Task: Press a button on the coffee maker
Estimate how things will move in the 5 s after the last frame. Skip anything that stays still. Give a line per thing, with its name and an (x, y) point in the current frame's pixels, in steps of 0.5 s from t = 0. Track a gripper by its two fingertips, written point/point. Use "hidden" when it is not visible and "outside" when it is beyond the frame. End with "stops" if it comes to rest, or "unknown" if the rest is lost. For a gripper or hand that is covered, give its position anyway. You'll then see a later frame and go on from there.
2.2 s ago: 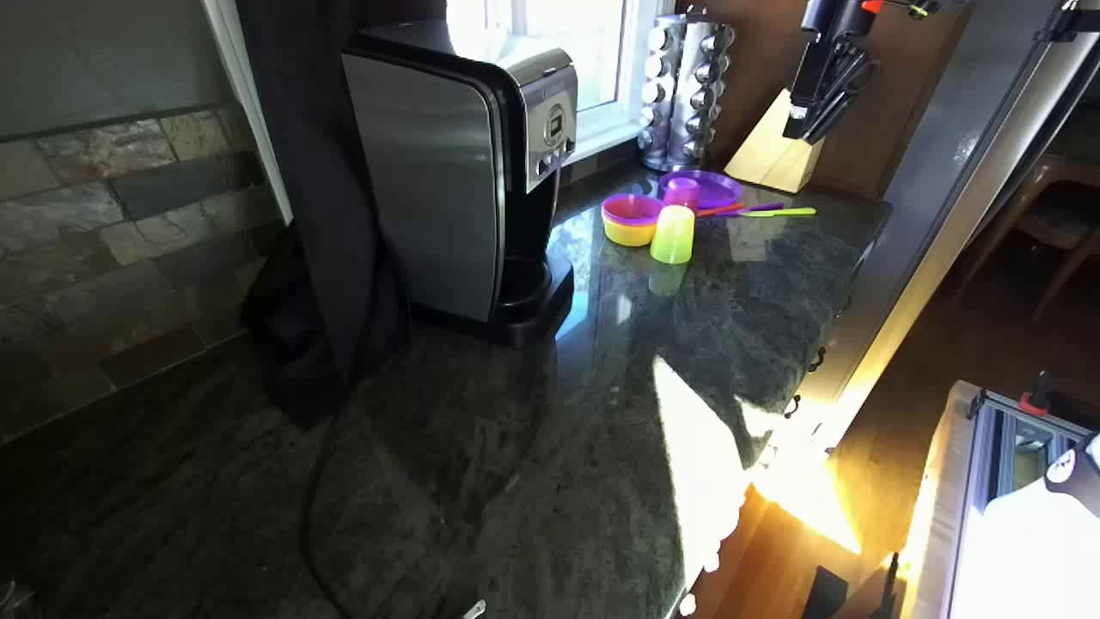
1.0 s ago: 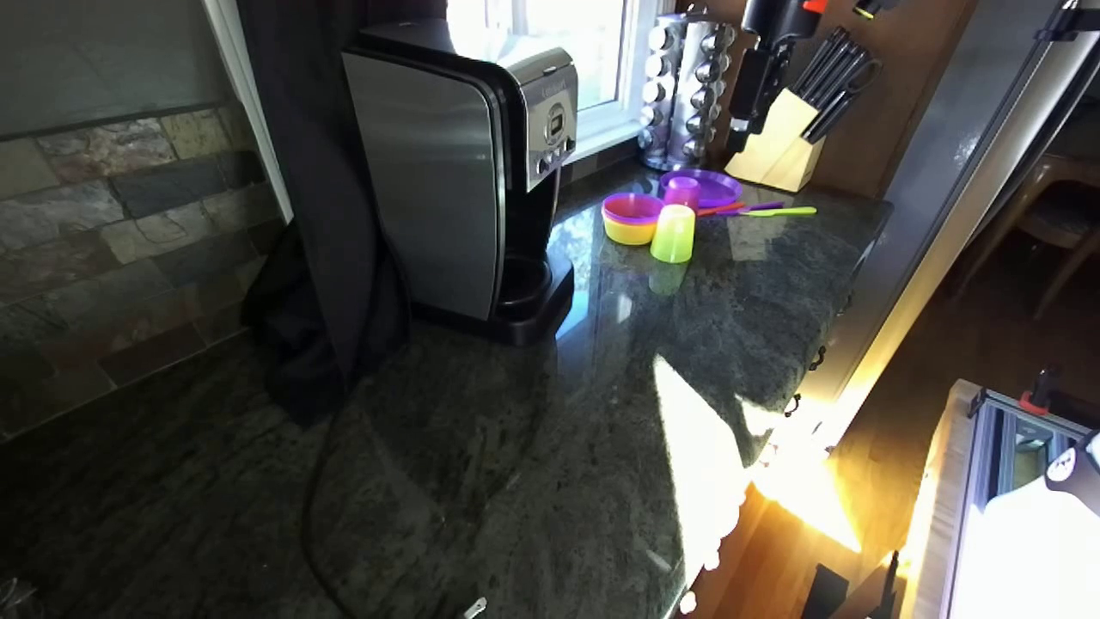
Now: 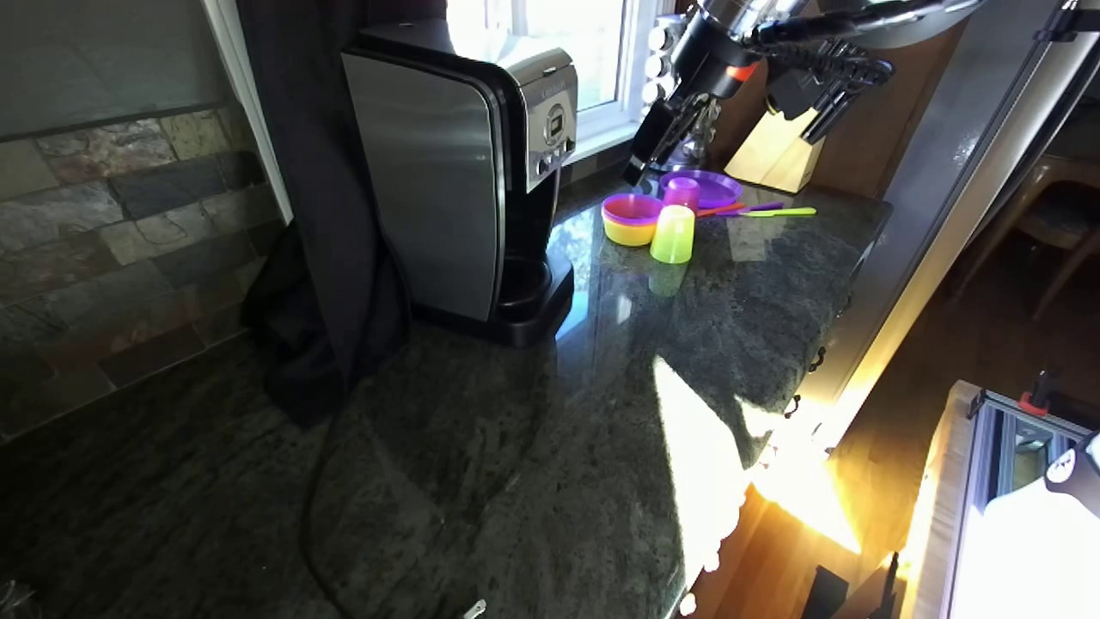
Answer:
gripper: (655, 161)/(630, 182) (634, 189)/(627, 197) (628, 192)/(628, 192) (615, 182)/(615, 183) (599, 173)/(599, 173) (583, 167)/(583, 167) (570, 167)/(570, 167) (562, 167)/(562, 167) stops

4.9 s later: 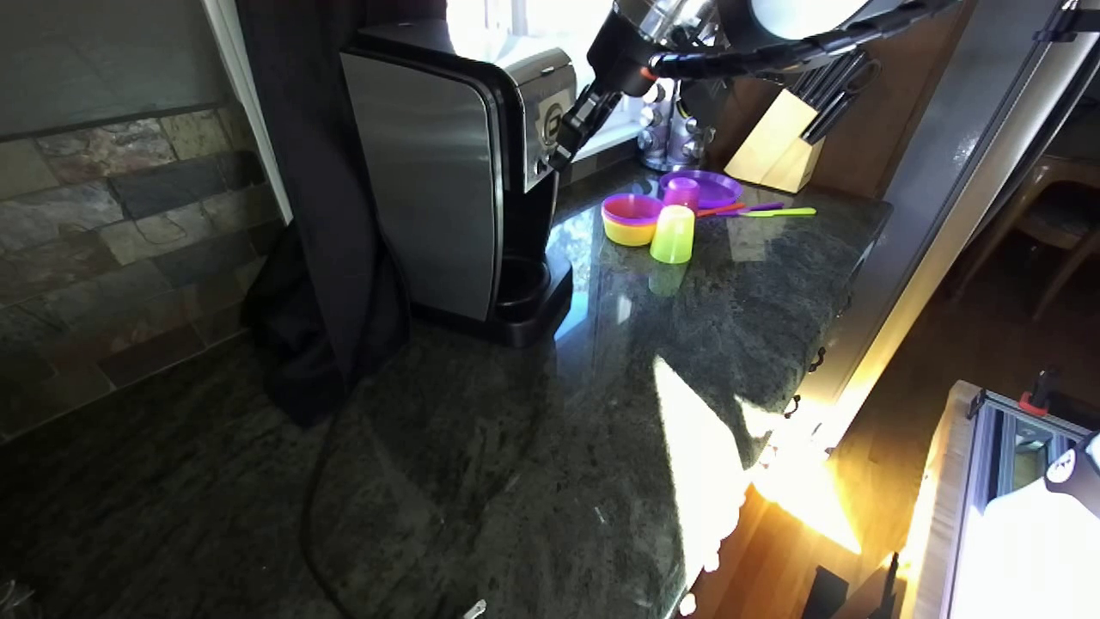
gripper: (557, 166)/(556, 166) (553, 166)/(553, 167) (548, 166)/(548, 166) (548, 165)/(548, 166) (548, 165)/(548, 166) (548, 165)/(548, 166) (548, 166)/(548, 166) (558, 170)/(558, 171) (578, 178)/(578, 178) (598, 155)/(584, 169) (638, 110)/(609, 136)

